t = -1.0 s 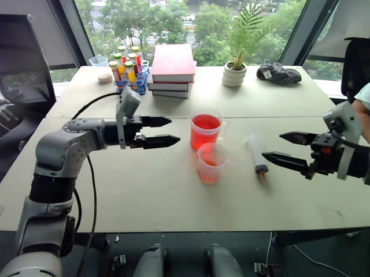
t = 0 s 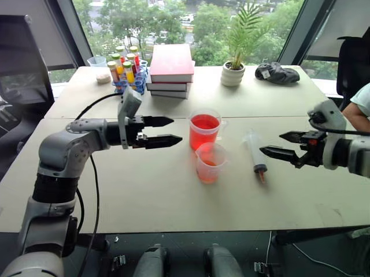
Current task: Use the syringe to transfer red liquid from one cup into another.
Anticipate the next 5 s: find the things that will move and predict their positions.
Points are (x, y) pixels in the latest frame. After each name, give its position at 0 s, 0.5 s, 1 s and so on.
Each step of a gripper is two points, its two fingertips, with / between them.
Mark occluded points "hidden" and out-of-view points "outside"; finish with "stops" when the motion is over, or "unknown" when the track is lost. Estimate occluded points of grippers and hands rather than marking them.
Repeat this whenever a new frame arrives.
clear plastic syringe: (257, 154) (257, 153) (257, 153) (247, 57) (216, 74) (206, 97) (203, 103) (205, 102) (206, 100) (207, 97) (201, 104)
left gripper: (174, 121)/(183, 138) (174, 124)/(182, 143) (172, 127)/(179, 148) (171, 117)/(179, 138) (175, 99)/(183, 119) (191, 71)/(201, 91) (206, 63)/(216, 76) (212, 69)/(214, 73) (213, 65)/(216, 69) (214, 60)/(217, 63) (203, 30)/(213, 39)
right gripper: (279, 136)/(259, 149) (268, 135)/(253, 146) (254, 138)/(246, 148) (254, 41)/(236, 46) (224, 64)/(206, 68) (213, 88)/(197, 95) (209, 93)/(193, 100) (211, 92)/(194, 98) (212, 91)/(195, 96) (213, 91)/(195, 96) (206, 102)/(191, 107)

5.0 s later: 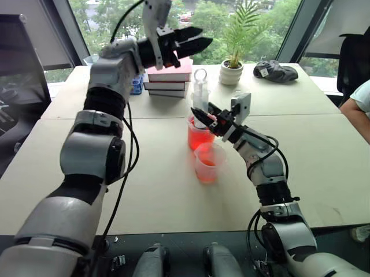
clear plastic syringe: (201, 104) (207, 93) (222, 62) (222, 86) (218, 109) (216, 124) (215, 126) (222, 119) (236, 110) (265, 140) (257, 152)
left gripper: (203, 30)/(213, 39) (191, 32)/(206, 53) (184, 55)/(197, 73) (196, 66)/(205, 79) (211, 76)/(216, 83) (221, 83)/(223, 87) (220, 90)/(222, 95) (211, 94)/(216, 107) (187, 101)/(193, 120) (184, 112)/(191, 132) (181, 119)/(190, 138)
right gripper: (206, 102)/(191, 107) (213, 89)/(196, 95) (231, 58)/(208, 65) (230, 81)/(208, 89) (226, 103)/(205, 109) (223, 115)/(204, 122) (222, 115)/(203, 123) (229, 108)/(209, 115) (242, 101)/(224, 106) (261, 125)/(254, 131) (251, 136)/(244, 141)

